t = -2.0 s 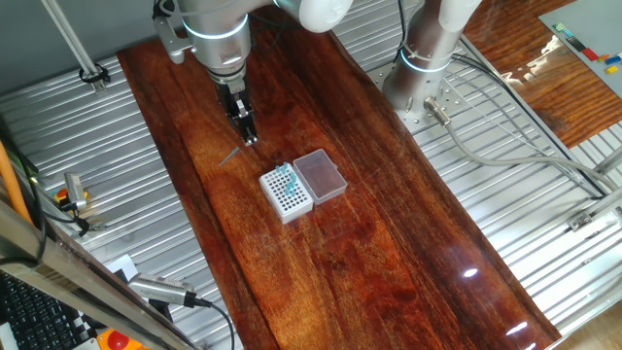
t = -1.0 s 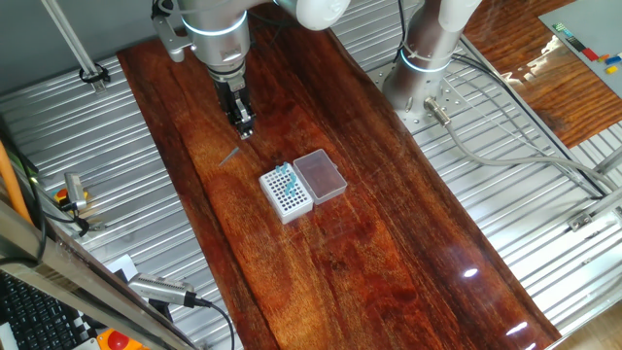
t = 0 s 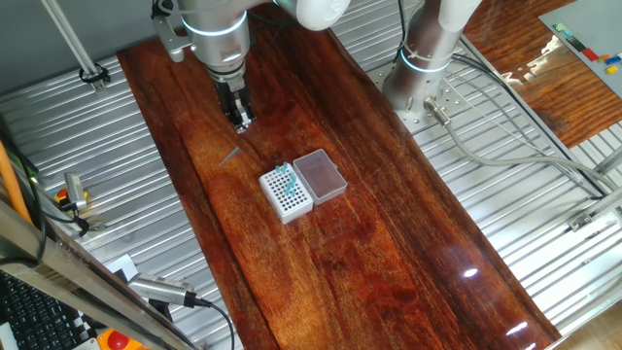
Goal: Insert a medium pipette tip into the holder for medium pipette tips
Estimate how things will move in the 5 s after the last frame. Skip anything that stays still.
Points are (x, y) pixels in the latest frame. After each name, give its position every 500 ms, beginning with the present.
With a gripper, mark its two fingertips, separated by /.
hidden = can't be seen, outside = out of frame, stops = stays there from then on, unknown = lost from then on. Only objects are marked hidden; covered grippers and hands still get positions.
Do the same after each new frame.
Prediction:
gripper: (240, 129)/(240, 129) (241, 129)/(241, 129) (236, 128)/(236, 128) (220, 126)/(220, 126) (220, 125)/(220, 125) (221, 133)/(218, 131) (231, 139)/(226, 135) (231, 140)/(225, 136) (235, 143)/(229, 139) (241, 144)/(235, 140) (241, 144)/(235, 140)

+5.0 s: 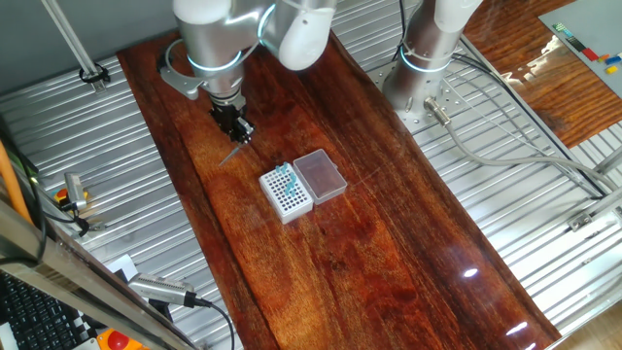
blue pipette tip: (230, 156) (230, 156) (230, 156) (230, 156) (230, 156) (231, 156) (234, 148) (236, 143) (239, 140) (265, 140) (268, 144)
gripper: (240, 144)/(235, 140) (239, 146)/(234, 142) (240, 147)/(235, 143) (241, 149)/(236, 145) (242, 149)/(237, 145) (240, 148)/(238, 147) (243, 140)/(242, 139) (245, 133)/(243, 132) (247, 130)/(245, 130) (266, 127)/(265, 126) (275, 131)/(274, 130)

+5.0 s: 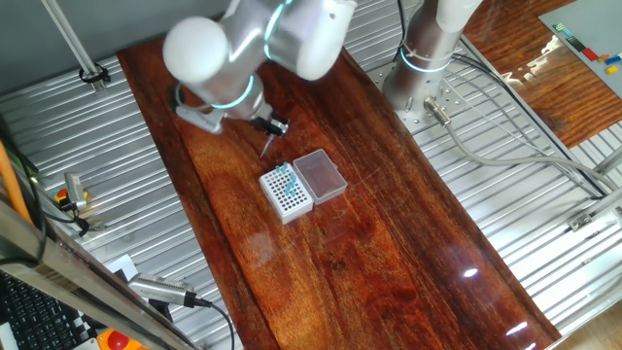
blue pipette tip: (268, 144) (271, 146) (270, 149) (271, 150) (271, 150) (271, 153) (272, 156) (272, 159) stops
gripper: (275, 131)/(274, 130) (276, 131)/(274, 130) (274, 134)/(272, 134) (273, 134)/(271, 134) (274, 133)/(271, 133) (274, 140)/(271, 140) (274, 143)/(271, 143) (274, 145)/(271, 145) (273, 147)/(271, 147) (273, 148)/(271, 148) (280, 147)/(265, 146)

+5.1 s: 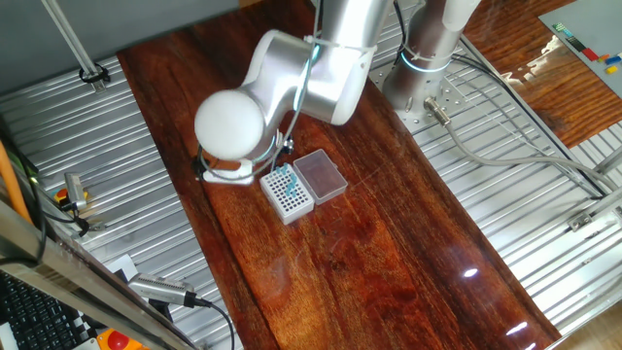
gripper: (280, 145)/(264, 144) (283, 135)/(268, 133) (290, 128)/(274, 126) (286, 128)/(279, 126) (290, 136)/(283, 134) (289, 139)/(282, 136) (289, 140)/(282, 138) (288, 145)/(280, 142) (281, 148)/(274, 145) stops

